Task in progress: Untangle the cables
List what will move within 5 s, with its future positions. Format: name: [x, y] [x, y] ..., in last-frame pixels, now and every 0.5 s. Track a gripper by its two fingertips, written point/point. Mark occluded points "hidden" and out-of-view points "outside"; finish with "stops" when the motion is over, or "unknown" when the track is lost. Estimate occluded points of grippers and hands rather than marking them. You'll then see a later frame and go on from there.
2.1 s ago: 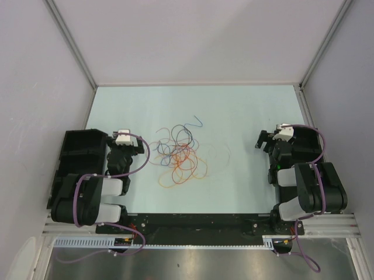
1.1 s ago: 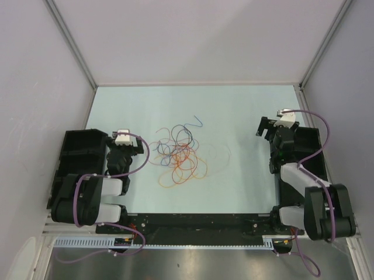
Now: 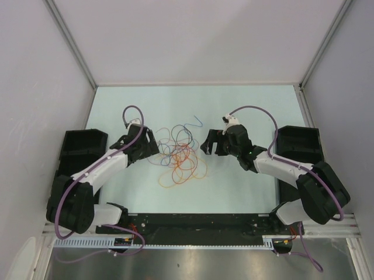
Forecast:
pink-red cable: [169, 149] [169, 149] [169, 148] [165, 139] [157, 122] [155, 108] [155, 91] [153, 102] [152, 105] [150, 106] [148, 105]
dark brown cable: [177, 141] [177, 141] [178, 140] [180, 138] [182, 135] [179, 134] stops
blue cable: [178, 143] [178, 143] [178, 142] [179, 137] [174, 134] [165, 137] [170, 135] [176, 146] stops
red-orange cable: [184, 162] [184, 162] [184, 162] [184, 158] [184, 152] stops
robot's left gripper: [141, 155]/[156, 149] [146, 154]/[159, 151] [152, 148]/[157, 146] [157, 118]/[157, 118] [112, 44]/[112, 44] [135, 46]/[135, 46] outside [119, 0]/[119, 0] [124, 27]/[124, 27] [120, 29]/[120, 29] [117, 29]/[117, 29]
robot's right gripper: [202, 146]/[217, 146] [203, 148]/[218, 148] [201, 149]/[216, 149] [200, 150]/[215, 149] [200, 150]/[214, 150] [198, 151]/[212, 150] [198, 151]/[211, 150] [196, 148]/[209, 145] [175, 143]/[184, 136] [150, 135]/[159, 129] [142, 116]/[145, 115]

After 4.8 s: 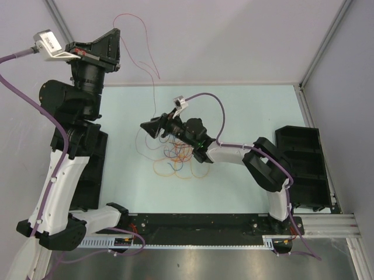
pink-red cable: [149, 105] [147, 104] [167, 118] [171, 116] [177, 105] [179, 101] [181, 109] [184, 114] [171, 95] [144, 85] [116, 108]
robot's left gripper: [117, 29]/[117, 29] [113, 25]/[113, 25] [116, 73]/[138, 62] [113, 89]/[135, 91] [151, 103]/[167, 117] [177, 113]/[191, 127] [188, 115]/[188, 115] [174, 86]/[174, 86] [157, 13]/[157, 13] [119, 6]/[119, 6] outside
robot's right gripper: [142, 124]/[151, 119] [144, 120]/[144, 120] [164, 91]/[164, 91] [165, 89]/[165, 89] [180, 65]/[180, 65] [178, 70]/[178, 70] [181, 73]/[181, 73] [202, 73]/[215, 76] [207, 91]/[220, 97] [177, 138]/[191, 137] [173, 144]/[187, 143]

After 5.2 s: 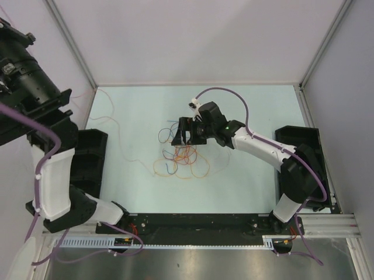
pink-red cable: [108, 119] [75, 147] [84, 158] [86, 160] [89, 164] [95, 164] [95, 164] [95, 165] [94, 166] stops
robot's left gripper: outside outside outside [15, 117]/[15, 117] [13, 136]/[13, 136] [27, 135]/[27, 135] [27, 141]/[27, 141] [50, 146]/[50, 146] [76, 160]/[76, 160] [73, 162]/[76, 148] [70, 156]/[77, 136]
robot's right gripper: [172, 144]/[187, 143] [167, 161]/[181, 158] [166, 173]/[181, 169] [166, 175]/[181, 171] [168, 178]/[181, 174] [169, 179]/[182, 175] [170, 177]/[183, 174] [170, 178]/[183, 175] [171, 180]/[183, 177] [171, 179]/[183, 176] [182, 170]/[195, 167]

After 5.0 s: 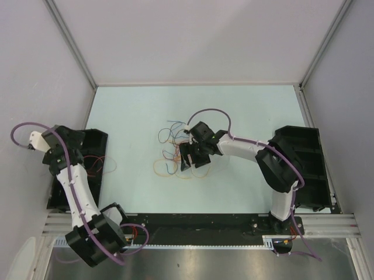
pink-red cable: [92, 166] [92, 166] [92, 166] [90, 165] [87, 164] [81, 165] stops
robot's left gripper: [70, 156]/[77, 136] [99, 153]/[112, 139] [105, 162]/[117, 150] [108, 163]/[116, 155] [109, 156]/[109, 156] [80, 154]/[80, 154] [80, 167]/[80, 167] [82, 163]/[84, 154] [81, 156]/[86, 138] [110, 140]/[124, 127] [148, 140]/[162, 135]
robot's right gripper: [182, 170]/[195, 167] [201, 164]/[217, 162] [212, 159]/[225, 159] [210, 157]/[222, 158] stops

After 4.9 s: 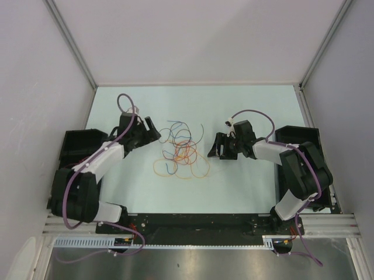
dark brown cable: [179, 135] [179, 135] [156, 86] [145, 78] [143, 102] [119, 84] [100, 107] [86, 106] [77, 125] [72, 120] [72, 118]
robot's left gripper: [146, 141]/[160, 135] [158, 138]/[164, 136] [158, 80]/[158, 80] [129, 49]/[129, 49] [128, 60]/[128, 60] [103, 59]/[103, 59] [76, 71]/[76, 71] [59, 77]/[59, 77] [41, 89]/[41, 89] [37, 88]/[37, 88] [40, 89]/[40, 89]

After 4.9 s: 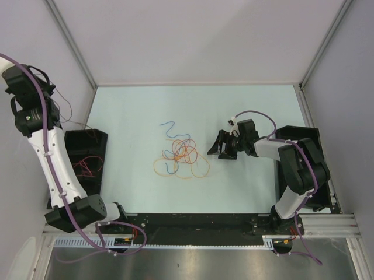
dark brown cable: [71, 116] [78, 132] [81, 135] [81, 137] [82, 139] [82, 140] stops
robot's left gripper: [38, 85]/[38, 85] [51, 105]/[51, 105] [65, 117]/[65, 117] [73, 136]/[73, 136] [75, 142]/[76, 137] [74, 148]/[79, 130] [75, 139]/[81, 123] [115, 127]/[126, 117] [156, 143]/[167, 141] [164, 152]/[173, 151] [170, 151]/[170, 151]

